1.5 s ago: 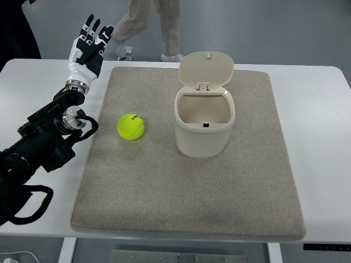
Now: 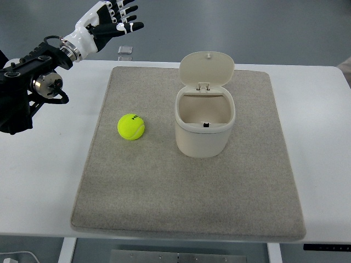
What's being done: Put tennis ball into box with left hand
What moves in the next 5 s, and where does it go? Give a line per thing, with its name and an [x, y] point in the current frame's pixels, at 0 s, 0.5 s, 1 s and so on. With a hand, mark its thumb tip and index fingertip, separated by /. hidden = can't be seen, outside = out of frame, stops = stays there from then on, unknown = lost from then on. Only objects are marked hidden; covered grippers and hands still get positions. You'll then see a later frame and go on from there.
black and white robot hand: [143, 25]/[133, 0] [139, 48]/[136, 20] [136, 71]/[139, 40] [133, 94]/[142, 60] [133, 109]/[147, 74] [131, 121]/[149, 86] [126, 128]/[149, 93] [125, 132]/[152, 98] [125, 135]/[154, 102] [124, 139]/[155, 107] [124, 142]/[156, 112]

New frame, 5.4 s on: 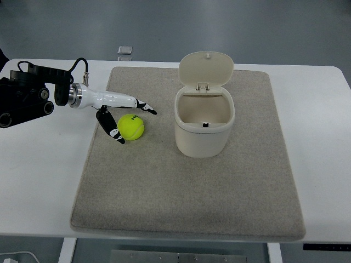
yellow tennis ball: [131, 127] [131, 127] [131, 127] [133, 127] [136, 125] [136, 60] hidden hidden hidden [251, 55] [243, 71]
black and white robot hand: [124, 143]/[156, 114] [123, 145]/[156, 116] [123, 145]/[155, 117] [127, 144]/[152, 123] [134, 142]/[153, 127] [142, 76]/[153, 56] outside outside outside [258, 75]/[276, 49] [249, 91]/[268, 66]

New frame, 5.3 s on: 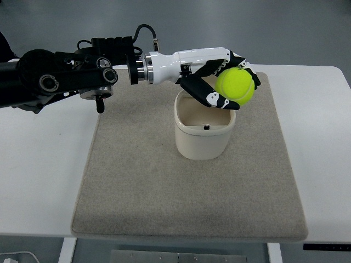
yellow tennis ball: [235, 87] [225, 99] [216, 107] [209, 103] [205, 106] [203, 115] [201, 121] stops
black and white robot hand: [239, 107]/[259, 84] [227, 120]/[249, 98] [218, 128]/[239, 107] [211, 123]/[231, 103] [214, 115]/[236, 87] [229, 99]/[258, 51] [229, 56]/[262, 14] outside [115, 11]/[100, 0] [110, 16]/[95, 3] [107, 18]/[93, 4]

